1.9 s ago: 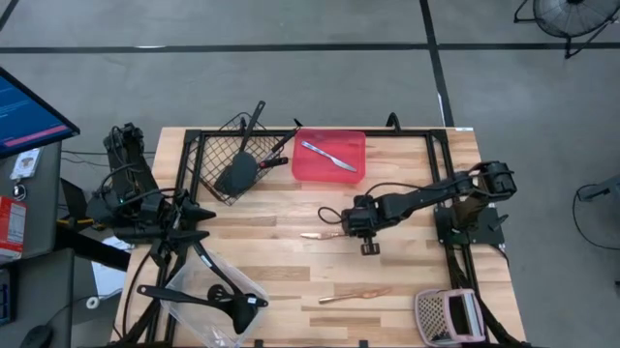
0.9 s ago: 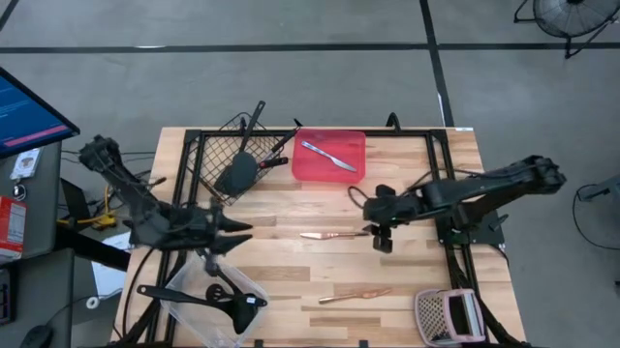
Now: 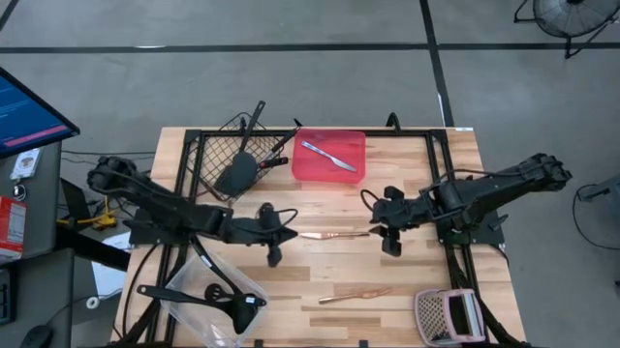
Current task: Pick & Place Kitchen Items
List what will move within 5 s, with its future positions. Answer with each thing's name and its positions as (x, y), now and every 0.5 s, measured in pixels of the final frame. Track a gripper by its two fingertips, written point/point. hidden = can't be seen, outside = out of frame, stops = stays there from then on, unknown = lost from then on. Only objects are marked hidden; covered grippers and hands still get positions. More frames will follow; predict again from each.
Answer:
robot's left gripper: (298, 234)/(298, 234) (300, 226)/(300, 226) (304, 229)/(304, 229) (303, 229)/(303, 229) (302, 232)/(302, 232) (301, 233)/(301, 233) (300, 233)/(300, 233) (300, 233)/(300, 233) (300, 232)/(300, 232) (299, 226)/(299, 226) (295, 218)/(295, 218)

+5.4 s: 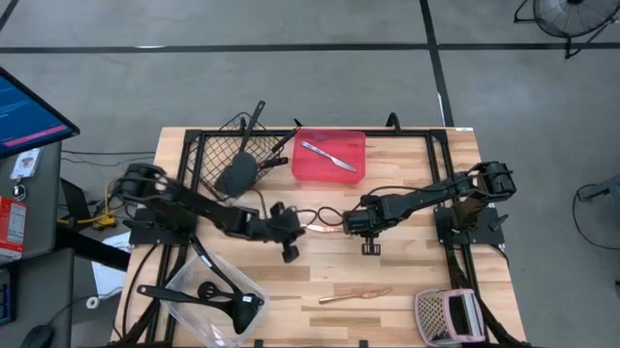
robot's left gripper: (304, 230)/(305, 231) (308, 220)/(308, 221) (305, 221)/(305, 221) (303, 224)/(303, 224) (303, 224)/(303, 224) (303, 223)/(303, 223) (304, 219)/(304, 219) (301, 209)/(301, 209) (295, 209)/(295, 209) stops

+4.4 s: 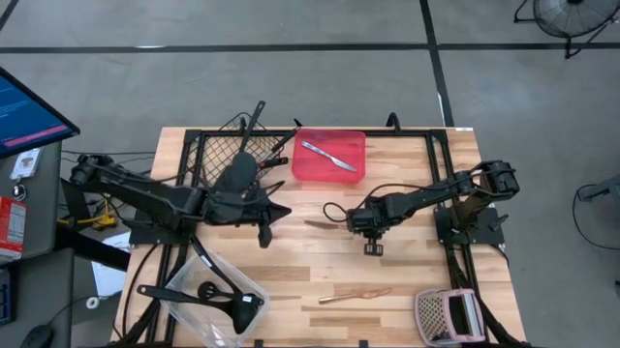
copper table knife: (336, 227) (333, 227) (330, 226) (330, 226) (331, 224) (332, 219) (333, 215) stops
robot's right gripper: (367, 232)/(367, 232) (354, 232)/(354, 232) (346, 224)/(346, 224) (355, 232)/(357, 224) (354, 240)/(358, 227) (357, 231)/(360, 224) (357, 228)/(358, 226) (356, 226)/(356, 226) (351, 230)/(353, 226) (358, 231)/(365, 220) (357, 229)/(364, 221)

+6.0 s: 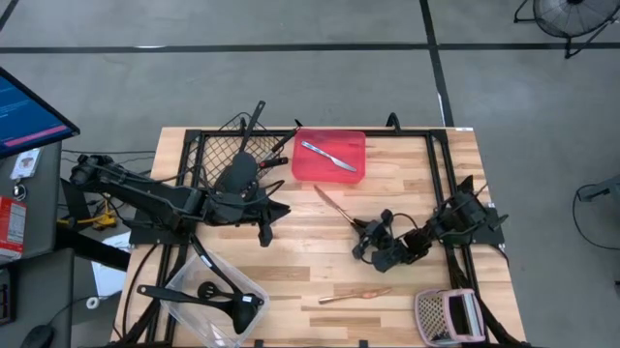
copper table knife: (336, 207) (337, 215) (337, 222) (337, 222) (338, 217) (331, 218) (321, 231) stops
robot's right gripper: (355, 225)/(357, 224) (352, 232)/(353, 232) (352, 246)/(356, 237) (355, 241)/(361, 233) (358, 225)/(358, 225) (353, 234)/(353, 234) (340, 244)/(340, 244) (346, 245)/(346, 245) (352, 252)/(352, 252) (354, 257)/(354, 257) (357, 246)/(357, 246)

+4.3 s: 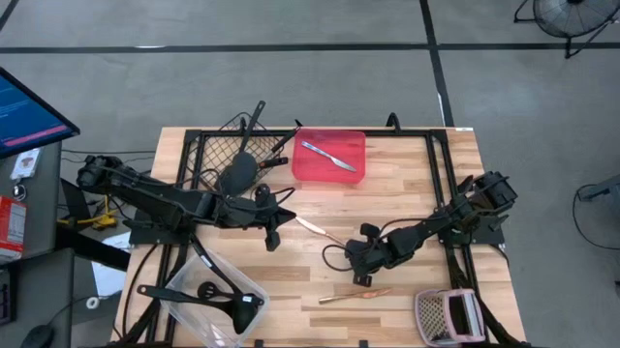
robot's right gripper: (353, 256)/(353, 256) (360, 247)/(360, 247) (356, 248)/(356, 248) (351, 248)/(351, 248) (353, 255)/(353, 255) (348, 263)/(348, 263) (353, 260)/(353, 260) (347, 258)/(347, 258) (349, 255)/(349, 255) (356, 242)/(356, 242) (367, 225)/(367, 225)

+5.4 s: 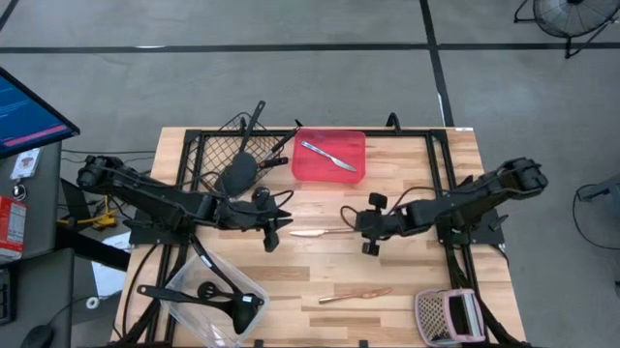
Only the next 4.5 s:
robot's left gripper: (292, 215)/(293, 220) (289, 217)/(290, 222) (286, 218)/(288, 222) (278, 221)/(282, 226) (286, 221)/(290, 233) (292, 211)/(295, 228) (296, 215)/(296, 232) (294, 214)/(294, 227) (294, 216)/(294, 220) (294, 213)/(294, 213)

